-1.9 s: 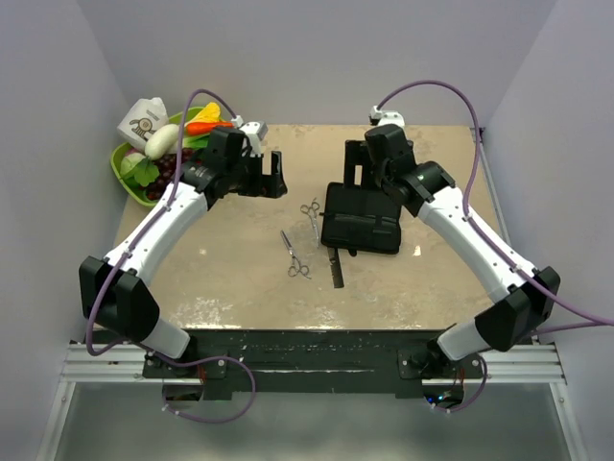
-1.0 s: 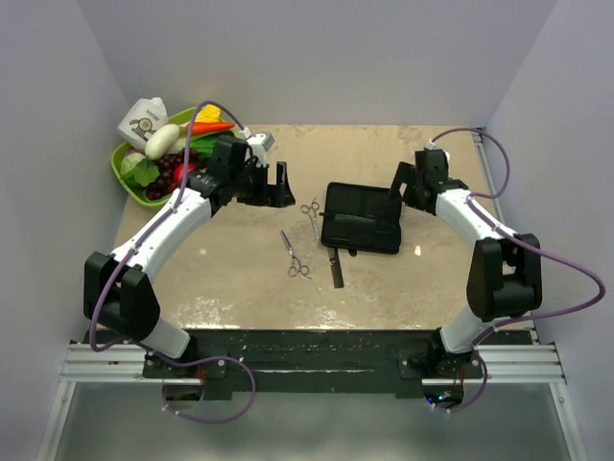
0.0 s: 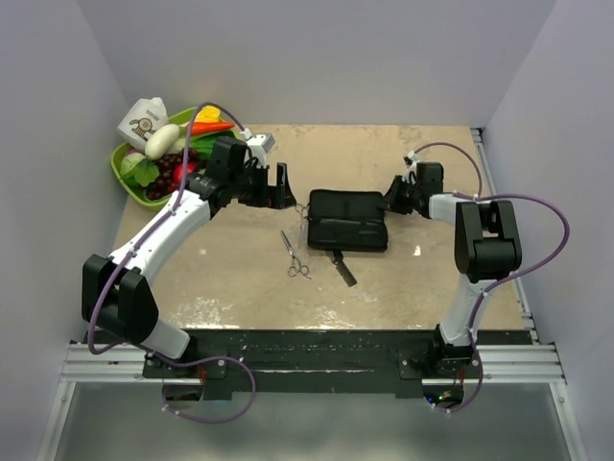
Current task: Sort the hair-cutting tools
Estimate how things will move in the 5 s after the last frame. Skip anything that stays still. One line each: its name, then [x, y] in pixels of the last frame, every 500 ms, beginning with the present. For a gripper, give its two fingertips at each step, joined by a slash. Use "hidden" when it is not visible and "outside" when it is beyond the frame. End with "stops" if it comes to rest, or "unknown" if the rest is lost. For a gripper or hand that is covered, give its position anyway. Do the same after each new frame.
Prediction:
black zip case: [347, 220] [344, 208] [342, 192] [340, 198] stops
silver scissors: [304, 221] [301, 212] [300, 197] stops
robot's right gripper: [378, 206]/[381, 206] [376, 200]/[377, 201] [376, 173]/[376, 173] [370, 178]/[387, 183] [327, 178]/[348, 174] [321, 216]/[341, 212] [320, 225]/[338, 221] [324, 234]/[342, 232] [327, 239]/[343, 236] [329, 241]/[335, 239] [332, 243]/[337, 242]

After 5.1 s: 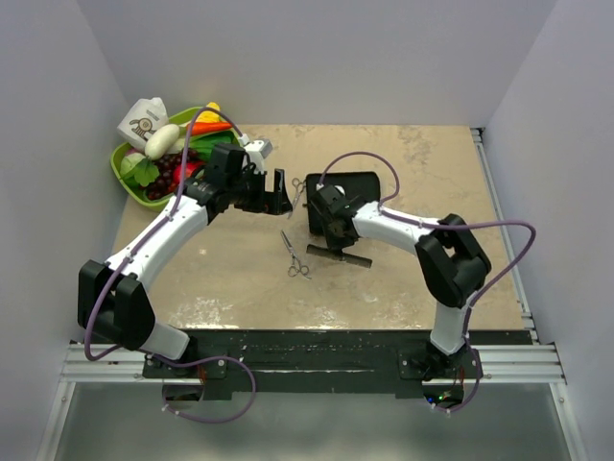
black zip case: [343, 203] [343, 209] [344, 211] [344, 211] [344, 211] [344, 211] [346, 215] [341, 220] stops
black comb with handle: [327, 221] [324, 245] [324, 245] [324, 245] [324, 245] [325, 245] [328, 251] [324, 260] [334, 263] [360, 262] [366, 276]
robot's left gripper: [264, 204]/[291, 208] [264, 203]/[292, 207] [264, 206]/[291, 210] [262, 208]/[290, 212] [261, 208]/[289, 213] [261, 209]/[289, 213] [261, 208]/[289, 213] [263, 211]/[291, 215] [266, 208]/[293, 212] [267, 209]/[294, 213] [271, 217]/[297, 222]
robot's right gripper: [334, 247]/[339, 246] [337, 276]/[338, 276] [332, 292]/[349, 287] [313, 277]/[333, 272] [317, 268]/[336, 264] [323, 269]/[330, 267] [333, 273]/[334, 272] [335, 282]/[338, 281] [331, 276]/[334, 275] [358, 283]/[361, 283] [357, 299]/[360, 300]

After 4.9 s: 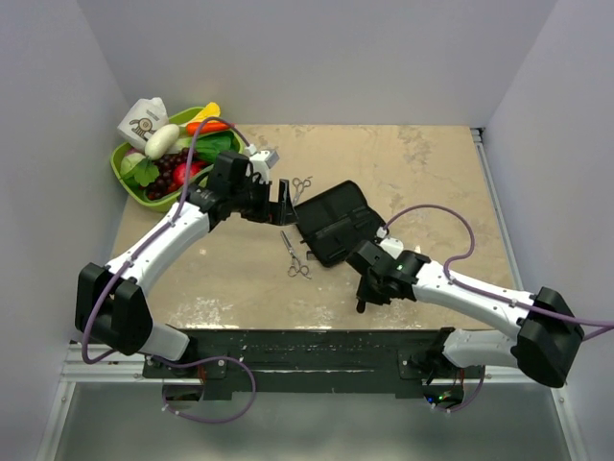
black comb with handle: [369, 274] [353, 285] [350, 287] [350, 287] [350, 287] [351, 288] [352, 294] [353, 298] [353, 300] [352, 302] [351, 306]
robot's right gripper: [361, 296]/[364, 297] [337, 307]/[346, 309] [313, 264]/[348, 262] [335, 266]/[363, 253] [339, 271]/[364, 260] [348, 260]/[374, 252] [365, 279]/[394, 276] [377, 299]/[406, 297] [374, 285]/[405, 286] [384, 285]/[412, 287] [379, 301]/[409, 301]

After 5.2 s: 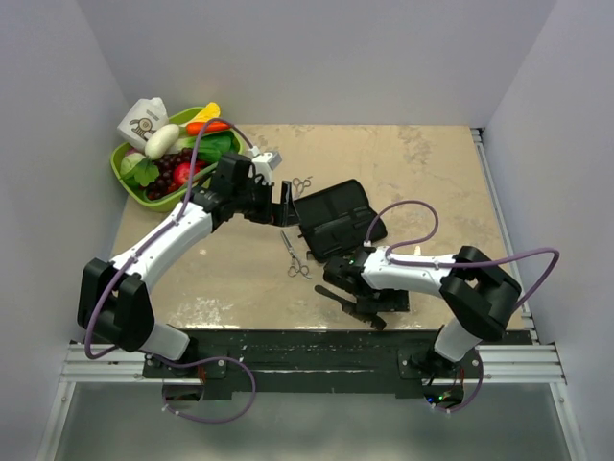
black comb with handle: [350, 307] [352, 316] [347, 316] [345, 318] [345, 320] [346, 321] [347, 321] [347, 322] hidden hidden hidden
robot's left gripper: [274, 216]/[300, 221] [273, 218]/[298, 223] [273, 218]/[298, 223] [273, 218]/[298, 223] [272, 220]/[298, 225] [272, 220]/[298, 225] [272, 221]/[298, 225] [273, 221]/[299, 226] [285, 201]/[308, 207] [299, 210]/[315, 214] [302, 222]/[315, 223]
robot's right gripper: [377, 310]/[406, 309] [360, 321]/[390, 318] [346, 310]/[378, 308] [341, 330]/[370, 325] [338, 334]/[364, 328] [339, 341]/[361, 336] [343, 340]/[359, 337] [351, 338]/[363, 336] [344, 313]/[356, 308] [341, 299]/[352, 292] [338, 290]/[349, 281]

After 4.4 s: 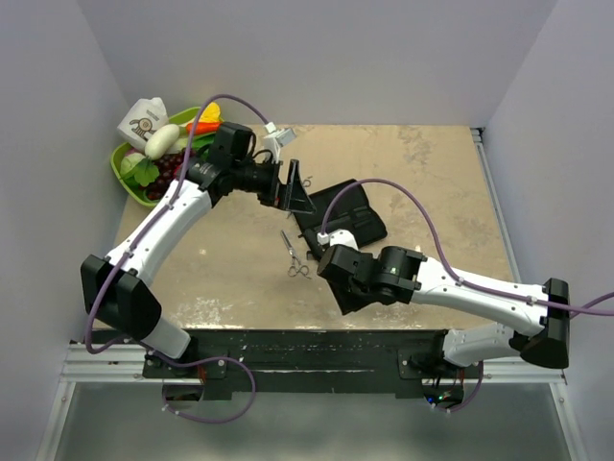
black comb with handle: hidden hidden [323, 262] [323, 260] [323, 256] [327, 215] [329, 178] [307, 171] [299, 168] stops
robot's left gripper: [297, 205]/[315, 210] [301, 221]/[315, 222] [304, 224]/[313, 224] [306, 227]/[309, 227] [308, 227]/[308, 227] [314, 202]/[314, 202] [297, 163]/[297, 163] [263, 159]/[263, 159] stops
robot's right gripper: [342, 303]/[353, 296] [340, 291]/[351, 283] [337, 286]/[347, 277] [338, 284]/[348, 275] [336, 285]/[352, 273] [332, 262]/[362, 245] [350, 171]/[382, 170] [355, 133]/[375, 129] [342, 170]/[349, 164] [345, 174]/[350, 167] [331, 182]/[334, 179]

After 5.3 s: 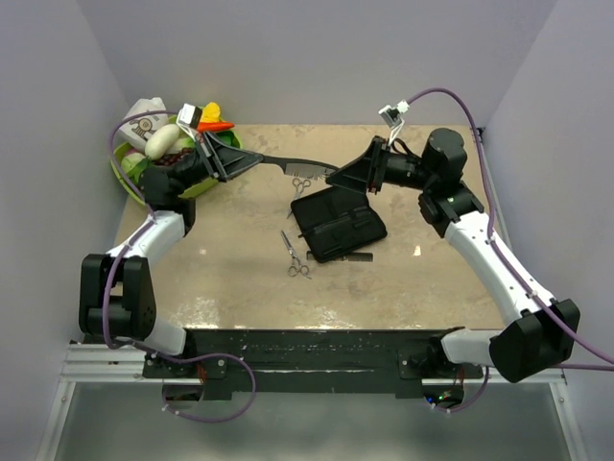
black comb with handle: [301, 166] [301, 164] [300, 161] [330, 169] [358, 180] [363, 186] [361, 190] [361, 195] [363, 199] [369, 199] [373, 200]
robot's left gripper: [262, 157]/[262, 156] [263, 154]/[263, 154] [269, 158]/[260, 150] [260, 148]/[268, 147] [269, 185]/[286, 176] [281, 208]/[300, 199] [291, 214]/[310, 205] [299, 206]/[317, 197] [311, 199]/[330, 191] [323, 192]/[340, 185] [333, 187]/[347, 180]
robot's right gripper: [328, 179]/[330, 176] [327, 175]/[327, 175] [330, 170]/[330, 170] [356, 172]/[356, 172] [371, 182]/[372, 182] [381, 188]/[382, 188] [383, 189]/[384, 189] [383, 195]/[383, 195] [384, 201]/[384, 201] [385, 210]/[386, 210] [395, 198]/[395, 198]

